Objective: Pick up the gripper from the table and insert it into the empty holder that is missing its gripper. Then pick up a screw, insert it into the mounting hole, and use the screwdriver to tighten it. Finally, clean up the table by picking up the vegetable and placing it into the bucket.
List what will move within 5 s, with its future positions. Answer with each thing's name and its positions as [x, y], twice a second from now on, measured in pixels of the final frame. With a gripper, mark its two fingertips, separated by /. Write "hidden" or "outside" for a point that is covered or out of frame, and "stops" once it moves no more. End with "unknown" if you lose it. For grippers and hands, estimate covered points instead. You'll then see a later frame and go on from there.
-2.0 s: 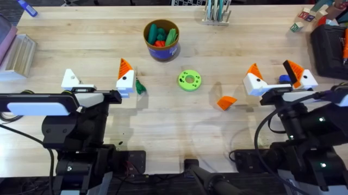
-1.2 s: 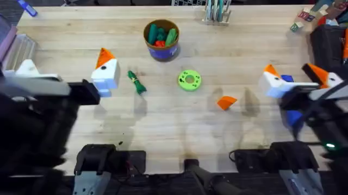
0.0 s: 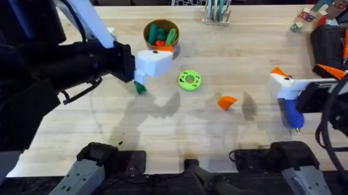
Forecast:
orange gripper finger: [226, 102] [226, 102] [226, 102] [226, 102] [226, 102] [226, 102] [226, 102] [226, 102] [217, 97] [196, 86] [174, 75]
left gripper: [113, 29]/[173, 48] [118, 11]/[178, 30] [127, 52]/[177, 73] [134, 69]/[178, 92] [134, 69]/[178, 92] [134, 69]/[178, 92] [134, 69]/[178, 92] [134, 69]/[178, 92] [136, 70]/[180, 94] [142, 73]/[183, 102] [148, 76]/[186, 109]
right gripper: [275, 67]/[315, 66] [275, 67]/[315, 66] [275, 67]/[315, 66] [275, 67]/[315, 66] [273, 68]/[312, 66] [253, 77]/[283, 71] [231, 95]/[249, 86] [223, 102]/[232, 94] [216, 97]/[220, 93] [195, 84]/[199, 86] [174, 70]/[178, 79]

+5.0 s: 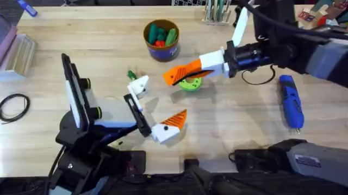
orange gripper finger: [174, 75] [162, 86] [157, 84] [153, 83] [150, 81] [147, 79] [145, 77] [143, 89] [167, 84] [198, 76] [229, 68]
left gripper: [148, 76]/[186, 109] [151, 79]/[189, 114] [147, 75]/[185, 108] [144, 75]/[184, 105] [142, 74]/[182, 101] [141, 73]/[181, 99] [139, 73]/[181, 97] [141, 73]/[182, 101] [144, 74]/[184, 104] [146, 75]/[185, 107] [149, 76]/[187, 109]
right gripper: [174, 70]/[178, 79] [164, 80]/[168, 87] [159, 79]/[164, 84] [155, 76]/[159, 83] [150, 74]/[155, 81] [146, 70]/[151, 77] [142, 67]/[147, 74] [142, 78]/[148, 85] [166, 76]/[172, 82] [197, 71]/[201, 76] [228, 66]/[231, 70]

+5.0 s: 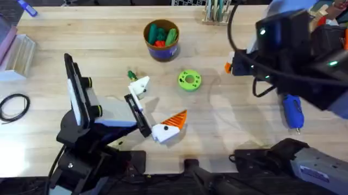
orange gripper finger: [229, 68] hidden hidden hidden hidden hidden [231, 73] [233, 72] [232, 72] [235, 71] [224, 73]
right gripper: [228, 66]/[231, 70] [230, 73]/[233, 76] [227, 80]/[232, 81] [226, 82]/[235, 82] [223, 84]/[241, 83] [220, 83]/[248, 81] [221, 75]/[249, 72] [220, 72]/[245, 71] [225, 71]/[240, 70] [231, 69]/[236, 72] [221, 69]/[225, 74]

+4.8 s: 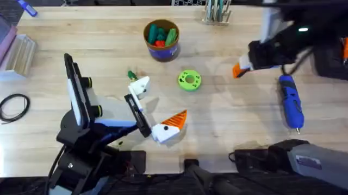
orange gripper finger: [239, 70] [201, 77] [171, 84] [162, 89] [161, 88] [156, 88] [153, 86] [146, 83] [141, 82] [144, 83] [145, 83]
left gripper: [149, 76]/[187, 109] [149, 76]/[187, 109] [149, 76]/[187, 109] [149, 76]/[187, 109] [149, 76]/[187, 109] [145, 75]/[185, 106] [145, 75]/[184, 105] [139, 73]/[181, 99] [137, 72]/[179, 96] [140, 73]/[181, 100] [142, 73]/[182, 102]
right gripper: [236, 67]/[240, 71] [199, 73]/[202, 79] [171, 80]/[174, 87] [164, 84]/[167, 92] [163, 83]/[166, 92] [158, 83]/[162, 91] [154, 82]/[158, 90] [144, 79]/[148, 87] [137, 77]/[142, 85] [140, 78]/[144, 86] [141, 79]/[146, 87]

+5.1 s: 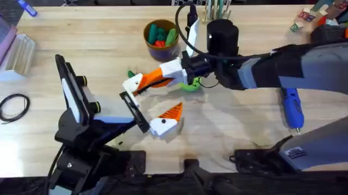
orange gripper finger: [145, 83] [151, 88] [156, 90] [159, 91] stops
left gripper: [142, 73]/[182, 102] [149, 77]/[186, 111] [160, 82]/[189, 117] [175, 89]/[190, 120] stops
right gripper: [141, 79]/[146, 87] [141, 92]/[148, 97] [151, 81]/[157, 87] [166, 55]/[171, 63] [182, 53]/[196, 59] [186, 70]/[201, 70] [182, 81]/[193, 78] [179, 82]/[185, 79] [180, 81]/[183, 79] [186, 74]/[188, 72] [178, 68]/[181, 66]

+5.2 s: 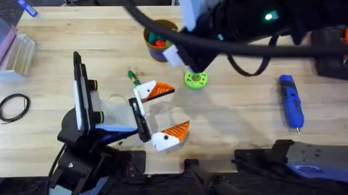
right gripper: [172, 66]/[175, 64] [151, 84]/[153, 83] [148, 87]/[151, 86] [148, 90]/[151, 88] [148, 92]/[151, 90] [148, 92]/[151, 90] [148, 92]/[151, 90] [148, 92]/[151, 90] [148, 92]/[152, 89] [148, 88]/[158, 81] [151, 77]/[170, 63]

